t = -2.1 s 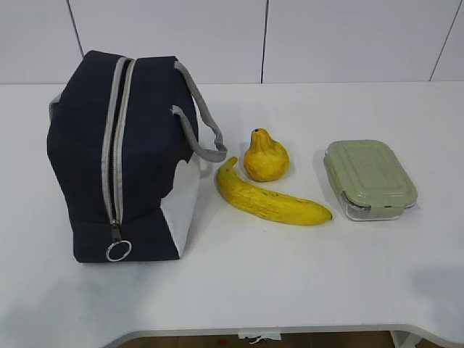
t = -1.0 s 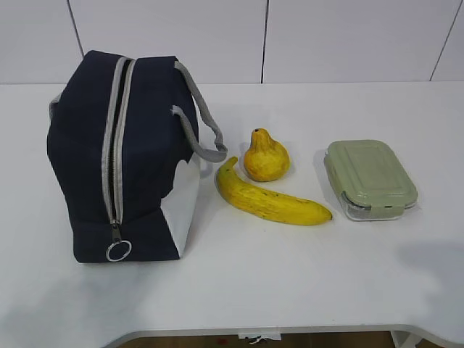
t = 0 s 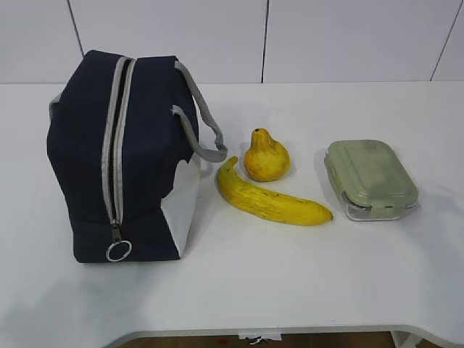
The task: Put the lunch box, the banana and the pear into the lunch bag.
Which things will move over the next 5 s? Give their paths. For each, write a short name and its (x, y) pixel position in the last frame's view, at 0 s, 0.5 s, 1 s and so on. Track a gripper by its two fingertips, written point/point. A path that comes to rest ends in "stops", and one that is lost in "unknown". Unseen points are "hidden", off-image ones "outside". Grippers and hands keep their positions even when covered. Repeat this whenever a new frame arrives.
clear lunch box with green lid: (370, 179) (370, 179) (370, 179) (370, 179) (370, 179) (370, 179) (370, 179) (367, 180) (363, 181) (360, 181) (363, 175)
robot's right gripper: outside (453, 161)/outside (441, 147)/(455, 159) (434, 148)/(448, 160) (409, 153)/(428, 173) (397, 161)/(413, 181) (394, 158)/(409, 178) (377, 163)/(392, 184) (373, 166)/(384, 183) (374, 168)/(382, 181) (377, 162)/(387, 176)

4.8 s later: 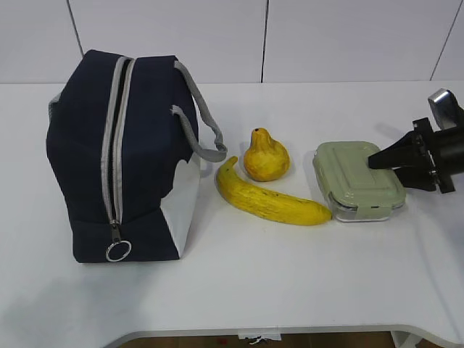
clear lunch box with green lid: (359, 181) (369, 166) (367, 113) (317, 78) (240, 68) (169, 61) (149, 85) (148, 81) (134, 60) (119, 44) (114, 37)
robot's left gripper: outside outside outside outside (1, 124)/(26, 114) (53, 129)/(74, 120) (65, 129)/(65, 129) stops
robot's right gripper: (374, 166)/(383, 180) (382, 154)/(392, 169) (390, 98)/(400, 117) (335, 58)/(344, 82) (261, 47)/(271, 73) (189, 17)/(204, 43) (154, 53)/(172, 74) (183, 74)/(200, 91) (156, 14)/(167, 43) outside/(163, 29) (148, 4)/(162, 31)

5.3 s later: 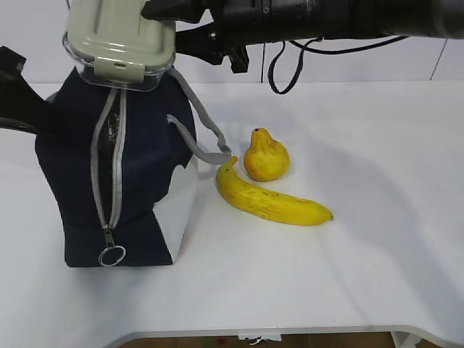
clear lunch box with green lid: (120, 41) (115, 66) (145, 109) (144, 130) (142, 152) (142, 160) (136, 165) (131, 171) (126, 176) (122, 179) (120, 180)
robot's left gripper: (62, 129)/(63, 129) (63, 128)/(63, 128) (63, 129)/(63, 129) (63, 129)/(63, 129) (63, 129)/(63, 129) (63, 129)/(63, 129) (63, 130)/(63, 130) (63, 131)/(63, 131) (62, 133)/(63, 133) (56, 137)/(57, 137) (53, 138)/(53, 138)
robot's right gripper: (148, 13)/(163, 39) (126, 36)/(144, 59) (159, 88)/(179, 99) (144, 114)/(164, 128) (151, 143)/(169, 156) (154, 150)/(172, 163) (150, 150)/(173, 168) (161, 131)/(189, 140) (183, 93)/(212, 96) (247, 93)/(277, 85) (290, 167)/(308, 146)

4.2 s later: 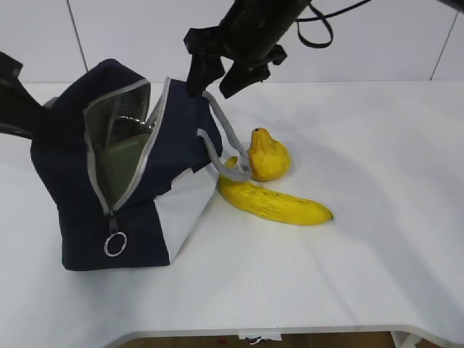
yellow banana: (270, 199) (270, 199) (270, 199) (270, 199) (270, 199) (270, 199) (270, 199) (272, 200) (274, 189) (267, 152) (249, 106)
robot's left gripper: (60, 135)/(60, 135) (55, 138)/(56, 138) (51, 138)/(51, 138) stops
robot's right gripper: (191, 91)/(221, 93) (278, 119)/(303, 103) (284, 180)/(301, 160) (253, 190)/(268, 169) (258, 210)/(271, 189) (261, 213)/(273, 192) (262, 217)/(274, 196) (269, 220)/(276, 207) (264, 196)/(271, 186) (272, 159)/(281, 149) (314, 68)/(327, 55)

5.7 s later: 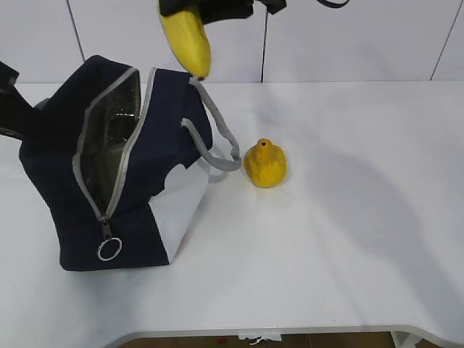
yellow banana: (183, 22) (119, 73) (124, 129) (131, 143) (125, 147) (118, 151) (114, 154) stops
yellow pear: (265, 164) (265, 164) (265, 164) (265, 164) (265, 164) (265, 164) (265, 164) (265, 164) (265, 164) (267, 128) (270, 70)
robot's right gripper: (171, 14)/(190, 24) (86, 64)/(106, 74) (119, 126)/(137, 128) (114, 133)/(153, 137) (149, 72)/(184, 70) (230, 100)/(263, 89) (242, 136)/(271, 123) (254, 144)/(283, 133) (248, 154)/(277, 146) (261, 149)/(276, 144) (268, 56)/(285, 52)

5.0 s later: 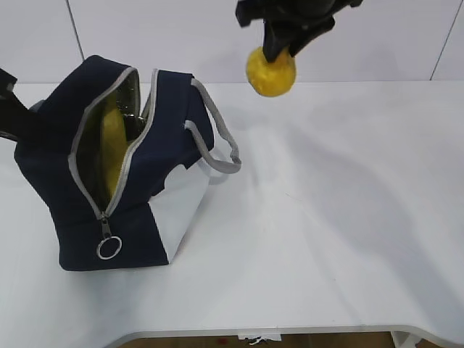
navy lunch bag: (117, 163) (118, 163) (119, 163) (120, 163) (150, 157) (179, 152) (214, 142) (237, 139) (246, 142) (253, 148) (254, 149)
yellow banana: (114, 153) (112, 153) (111, 154) (115, 151) (150, 151) (186, 151) (220, 142) (235, 136) hidden hidden hidden
yellow pear: (270, 70) (210, 105) (150, 140) (146, 139) (171, 137) (197, 135) (225, 127) (242, 130) hidden hidden hidden
robot's left gripper: (44, 138)/(44, 137) (47, 136)/(48, 136) (48, 136)/(48, 136) (48, 137)/(49, 137) (51, 136)/(52, 135) (119, 114)/(119, 113) (185, 115)/(185, 115) (190, 112)/(190, 112) (184, 124)/(197, 109) (110, 143)/(126, 135) (42, 164)/(63, 166)
robot's right gripper: (268, 56)/(285, 52) (155, 39)/(173, 45) (138, 86)/(169, 94) (168, 67)/(202, 70) (189, 112)/(212, 112) (228, 87)/(229, 87) (276, 79)/(276, 79) (294, 55)/(294, 55) (276, 63)/(305, 55) outside (322, 67)/(361, 60)

